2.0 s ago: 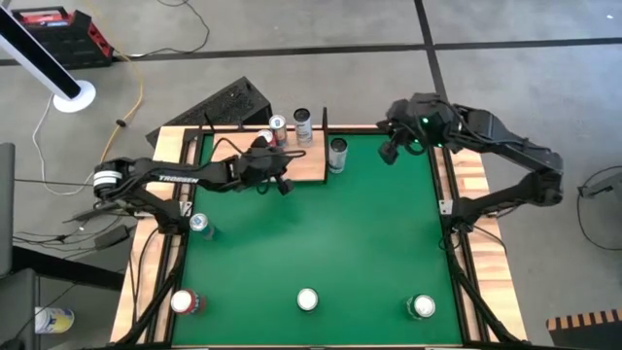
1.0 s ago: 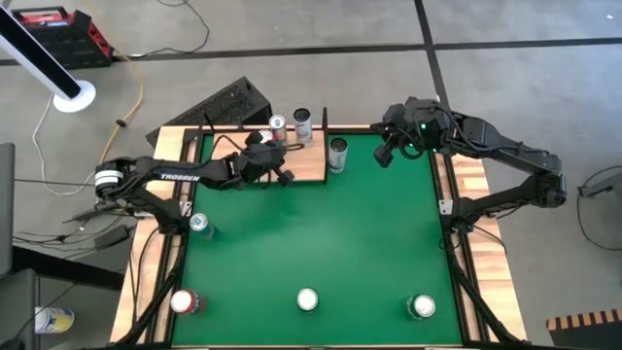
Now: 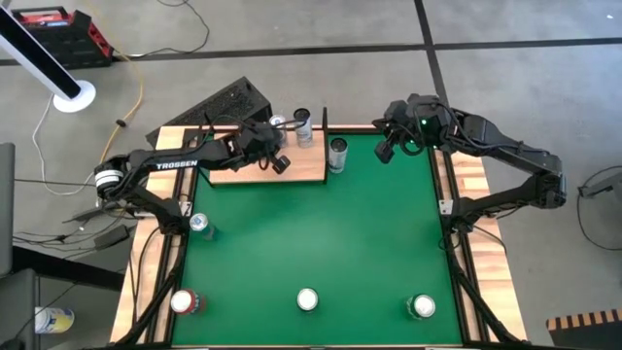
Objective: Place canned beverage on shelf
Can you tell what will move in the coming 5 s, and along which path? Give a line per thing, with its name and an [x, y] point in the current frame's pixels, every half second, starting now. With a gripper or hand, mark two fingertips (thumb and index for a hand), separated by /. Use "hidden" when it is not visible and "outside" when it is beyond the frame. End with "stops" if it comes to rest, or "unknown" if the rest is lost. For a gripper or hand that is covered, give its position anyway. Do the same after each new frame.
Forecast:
robot's left gripper: [281, 139]/[281, 139] [275, 136]/[275, 136] [270, 133]/[270, 133] [267, 128]/[267, 128] [262, 134]/[262, 134] [257, 158]/[257, 158] [254, 156]/[254, 156] [253, 153]/[253, 153] [251, 150]/[251, 150] [249, 145]/[249, 145] [258, 150]/[258, 150]
robot's right gripper: [372, 122]/[373, 122] [372, 122]/[373, 122] [372, 122]/[373, 122] [371, 124]/[372, 123] [371, 126]/[371, 125] [370, 127]/[370, 126] [370, 127]/[370, 126] [370, 127]/[370, 126] [366, 128]/[367, 128] stops

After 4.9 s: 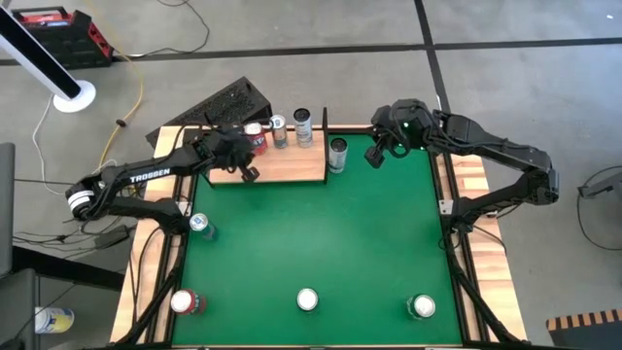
green soda can: [307, 299] [307, 299] [307, 299] [307, 299] [307, 299] [307, 299] [307, 299] [307, 299] [307, 299] [306, 297] [291, 279]
robot's left gripper: [257, 154]/[257, 154] [254, 141]/[254, 141] [254, 139]/[254, 139] [258, 143]/[258, 143] [264, 179]/[264, 179] [279, 258]/[279, 258] [307, 307]/[301, 317] [317, 282]/[308, 311] [321, 285]/[313, 313] [318, 289]/[311, 311] [302, 272]/[292, 291]
robot's right gripper: [363, 131]/[363, 130] [363, 131]/[363, 131] [363, 131]/[364, 131] [361, 136]/[362, 136] [362, 149]/[362, 148] [369, 143]/[369, 143] [367, 150]/[367, 150] [368, 163]/[368, 163] stops

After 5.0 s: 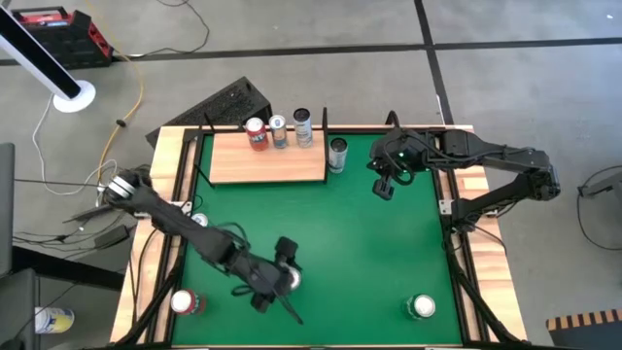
green soda can: [291, 279] [269, 231] [269, 232] [268, 233] [268, 234] [269, 235] [269, 234] [268, 228] [252, 193] [243, 164] [243, 160]
robot's left gripper: [302, 272]/[292, 291] [276, 221]/[272, 241] [274, 223]/[269, 241] [277, 223]/[271, 248] [272, 214]/[277, 237] [271, 218]/[280, 238] [270, 223]/[279, 244] [272, 219]/[277, 237] [257, 179]/[259, 199] [244, 153]/[248, 168] [243, 148]/[248, 162]

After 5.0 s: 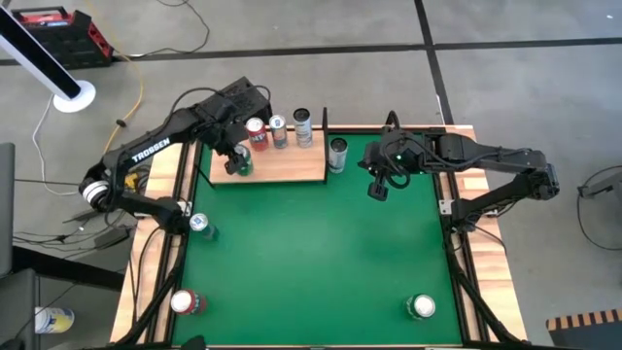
green soda can: [243, 160] [245, 161] [245, 161] [245, 161] [245, 161] [243, 160] [238, 158] [235, 153] [232, 145] [231, 138] hidden
passer-by's hand: outside outside outside outside outside outside outside [577, 49]/[578, 56] [458, 42]/[461, 50] [375, 42]/[380, 49] [262, 33]/[269, 38]
robot's left gripper: [243, 148]/[248, 162] [245, 150]/[251, 165] [246, 136]/[253, 153] [260, 151]/[264, 165] [257, 160]/[257, 160] [248, 155]/[248, 155] [240, 157]/[240, 157] [234, 152]/[234, 152] [229, 147]/[229, 147] [232, 147]/[232, 147] [232, 142]/[232, 142]

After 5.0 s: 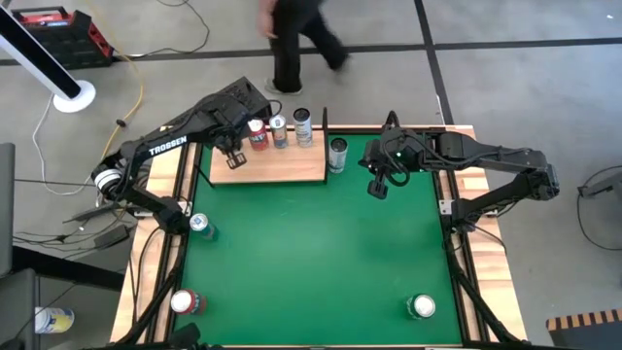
robot's left gripper: [232, 142]/[232, 142] [237, 143]/[237, 143] [225, 203]/[225, 203] [205, 227]/[204, 232] [205, 214]/[206, 232] [205, 213]/[206, 234] [227, 203]/[224, 227] [254, 173]/[256, 198] [251, 176]/[251, 201] stops
robot's right gripper: [358, 164]/[358, 163] [358, 164]/[358, 163] [358, 164]/[358, 163] [357, 163]/[357, 162] [357, 164]/[357, 163] [352, 161]/[353, 160] [345, 139]/[345, 138] [333, 152]/[335, 137] [338, 149]/[341, 131] [334, 150]/[338, 132] [332, 141]/[337, 123]

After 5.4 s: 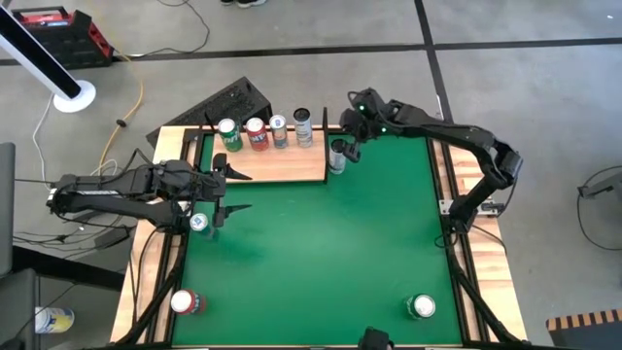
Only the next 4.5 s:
silver can with black lid: [337, 156] [337, 156] [338, 154] [348, 151] [341, 146] [324, 177] [307, 208] [294, 234] stops
robot's right gripper: [335, 149]/[341, 131] [334, 154]/[341, 136] [335, 153]/[342, 136] [348, 146]/[354, 132] [345, 143]/[349, 124] [308, 181]/[300, 163] [299, 220]/[290, 205] [297, 236]/[286, 221] stops

